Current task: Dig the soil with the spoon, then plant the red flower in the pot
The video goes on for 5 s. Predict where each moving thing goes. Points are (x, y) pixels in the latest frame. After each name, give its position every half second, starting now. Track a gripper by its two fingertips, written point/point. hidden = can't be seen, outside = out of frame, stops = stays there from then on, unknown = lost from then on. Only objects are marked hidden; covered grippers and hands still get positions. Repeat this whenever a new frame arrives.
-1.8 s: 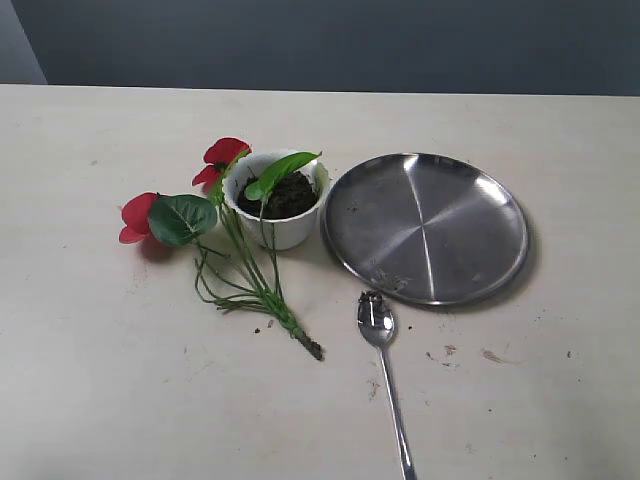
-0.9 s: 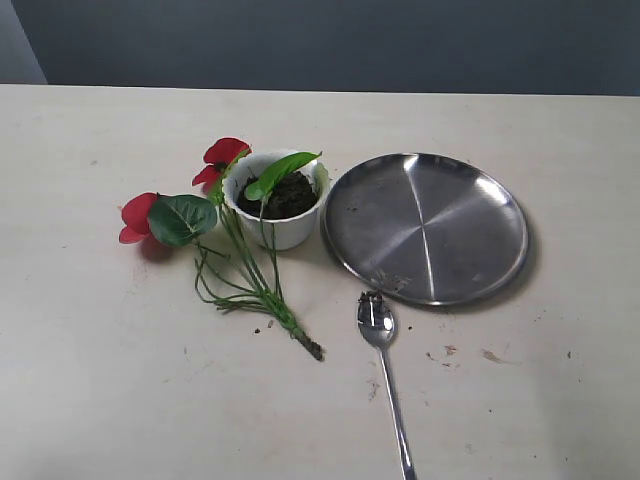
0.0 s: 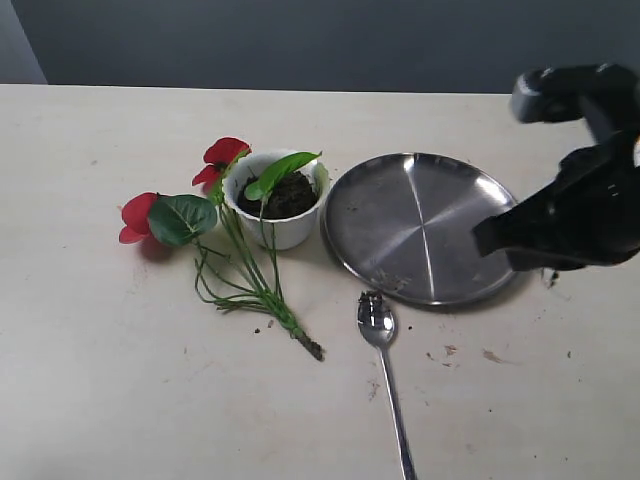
metal spoon: (387, 370) (387, 370) (387, 370) (387, 370) (392, 370) (422, 352) (450, 257) (466, 132) hidden hidden hidden
robot's right gripper: (523, 246)/(523, 246) (402, 380)/(423, 371) (367, 403)/(396, 391) (381, 409)/(410, 398) (400, 415)/(404, 413) (394, 400)/(398, 398) (499, 287)/(503, 284) (485, 126)/(487, 121) (451, 130)/(451, 125) (430, 141)/(429, 137) (406, 132)/(403, 129)

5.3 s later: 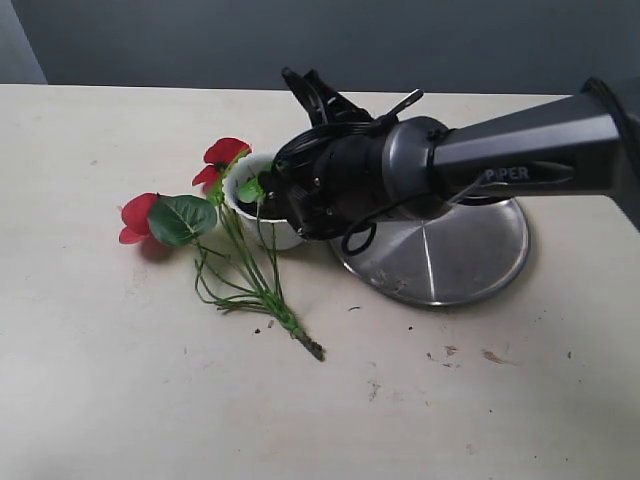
metal spoon: (336, 148) (331, 153) (329, 151) (323, 151) (321, 152) (329, 149) (336, 147) hidden (432, 187) (424, 205) (417, 217)
robot's right gripper: (370, 133)/(368, 130) (355, 144)/(352, 141) (352, 122)/(349, 120) (355, 138)/(353, 135) (356, 133)/(353, 131) (368, 114)/(366, 111) (366, 132)/(364, 129) (459, 99)/(459, 95) (447, 199)/(450, 196) (437, 216)/(439, 214) (431, 232)/(443, 218)

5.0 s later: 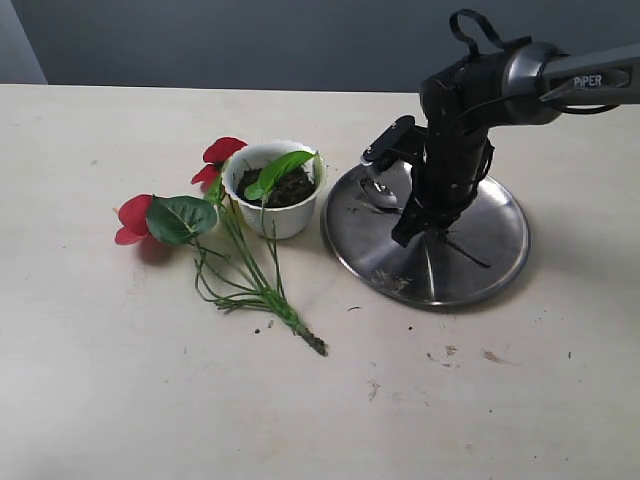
red flower with green leaves: (222, 230) (222, 230) (222, 230) (222, 230) (225, 230) (230, 231) (228, 235) (226, 241) (199, 234) (163, 112) (150, 14)
robot's right gripper: (431, 232)/(443, 218) (343, 208)/(369, 194) (216, 249)/(245, 224) (196, 227)/(232, 199) (211, 247)/(245, 220) (226, 266)/(261, 239) (233, 276)/(266, 249) (244, 276)/(258, 265) (236, 288)/(236, 287) (173, 201)/(174, 200) (164, 14)/(166, 13)

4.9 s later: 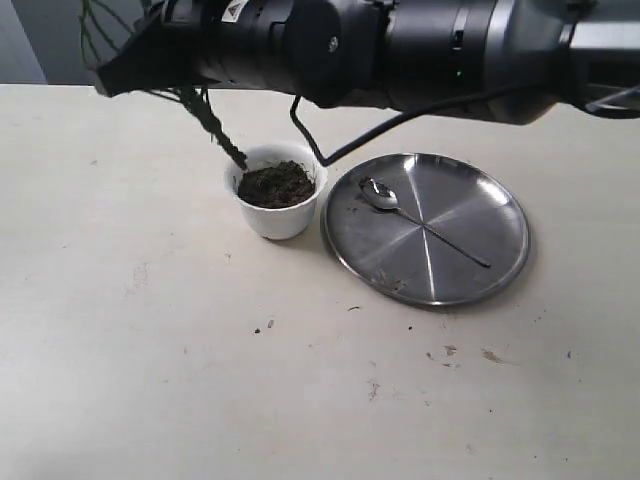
red flower with green leaves: (135, 15) (209, 10) (283, 5) (285, 30) (286, 55) (285, 66) (280, 73) stops
robot's right gripper: (146, 34)/(148, 33) outside (269, 33)/(270, 33) (276, 73)/(277, 72) (279, 101)/(280, 101) (281, 115)/(282, 115) (269, 124)/(270, 124) (268, 126)/(269, 126) (269, 129)/(270, 129) (269, 134)/(269, 134) (268, 138)/(269, 138)

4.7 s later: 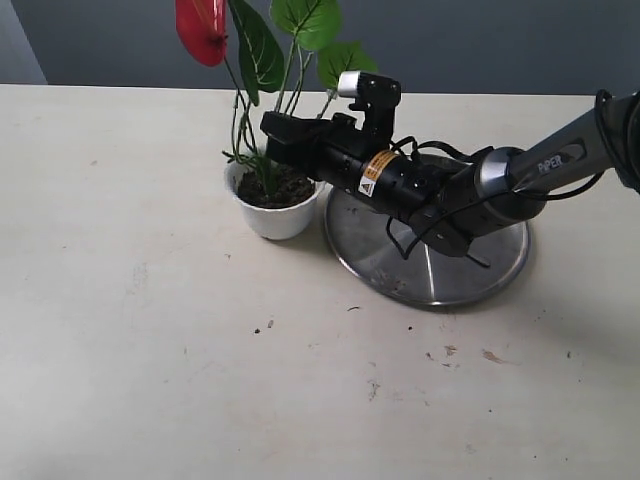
red flower with green leaves: (274, 75) (276, 74) (279, 74) (281, 73) (275, 76) (269, 78) (268, 81) (272, 82) (278, 82) (288, 79) (299, 76)
robot's right gripper: (269, 136)/(270, 136) (268, 138)/(269, 138) (269, 138)/(269, 138) (263, 153)/(275, 154) (258, 153)/(272, 154) (256, 156)/(270, 156) (256, 156)/(269, 157) (257, 154)/(272, 155) (260, 156)/(275, 156) (265, 159)/(280, 159) (274, 149)/(290, 149)

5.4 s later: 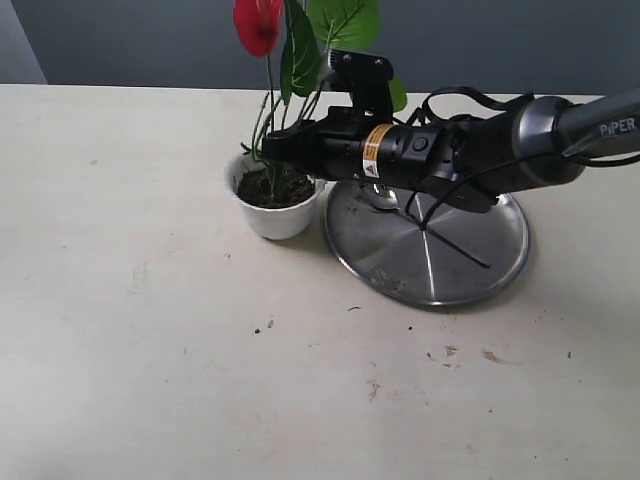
red flower with green leaves: (303, 68) (303, 67) (307, 66) (302, 66) (295, 67) (288, 68) (288, 70) (301, 71) (309, 73) stops
robot's right gripper: (273, 138)/(290, 137) (277, 140)/(294, 139) (283, 130)/(300, 128) (286, 131)/(303, 129) (286, 126)/(304, 123) (288, 126)/(306, 123) (289, 112)/(308, 108) (293, 105)/(312, 102) (320, 120)/(324, 119) (508, 168)/(509, 168) (567, 132)/(567, 132)

